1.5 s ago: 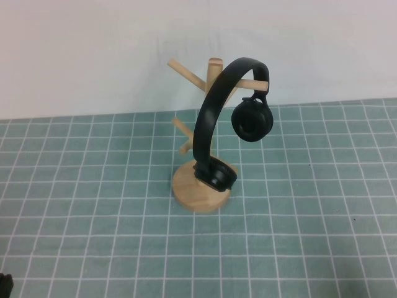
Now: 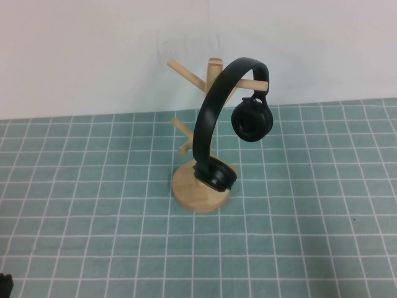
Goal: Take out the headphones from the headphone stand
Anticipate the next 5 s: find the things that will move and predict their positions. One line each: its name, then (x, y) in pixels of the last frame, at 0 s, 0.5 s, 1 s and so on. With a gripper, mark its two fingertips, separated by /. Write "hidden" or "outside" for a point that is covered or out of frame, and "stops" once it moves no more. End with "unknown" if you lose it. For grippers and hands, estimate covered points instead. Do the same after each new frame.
black headphones: (231, 123) (231, 123) (231, 123) (231, 123) (231, 123) (231, 123) (264, 95) (298, 67) (316, 128) (334, 188) (345, 225)
right gripper: outside outside outside outside (263, 153)/(263, 164) (201, 110)/(200, 120) (221, 88)/(220, 99) (240, 66)/(240, 78) (262, 98)/(260, 116) (283, 130)/(281, 155) (296, 150)/(293, 178)

